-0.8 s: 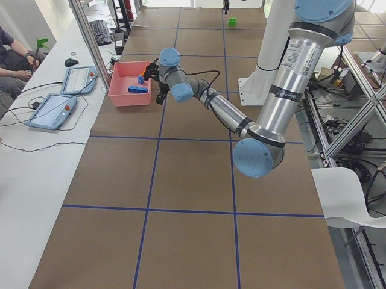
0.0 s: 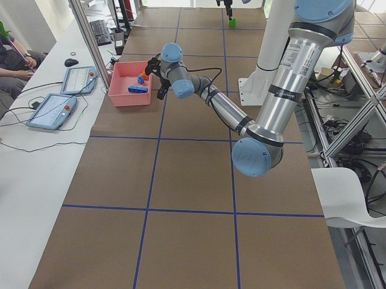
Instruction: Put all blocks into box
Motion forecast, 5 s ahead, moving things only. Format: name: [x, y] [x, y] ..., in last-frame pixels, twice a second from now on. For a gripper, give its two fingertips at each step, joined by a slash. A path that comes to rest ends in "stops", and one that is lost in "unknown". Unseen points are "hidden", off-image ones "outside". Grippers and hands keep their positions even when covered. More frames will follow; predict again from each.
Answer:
green block: [232, 22] [232, 22] [231, 22] [220, 20] [210, 17] [198, 14] [183, 12] [166, 28] [150, 44] [140, 58] [139, 70]
robot's left gripper: [162, 99]/[170, 86] [162, 97]/[170, 85] [162, 97]/[170, 85] [163, 103]/[171, 90] [159, 125]/[169, 113] [157, 167]/[168, 153] [163, 210]/[170, 190] [169, 215]/[174, 192] stops
robot's right gripper: [230, 22]/[228, 17] [233, 25]/[230, 20] [232, 25]/[231, 23] [228, 25]/[227, 23] [216, 21]/[215, 20] [197, 16]/[196, 14] [184, 12]/[183, 11] [170, 28]/[170, 26] [151, 45]/[153, 43] [135, 59]/[136, 57] [132, 73]/[134, 70]

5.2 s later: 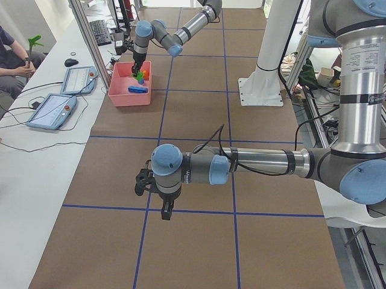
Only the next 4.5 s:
green block: [138, 76] [140, 79] [142, 82] stops
robot's right gripper: [135, 77]/[137, 74] [136, 79]/[141, 71] [138, 67]/[142, 58] [146, 44]/[147, 36] [162, 23]/[160, 17] [177, 8]/[174, 2] [192, 4]/outside [195, 3]/outside [197, 4]/outside [198, 5]/outside

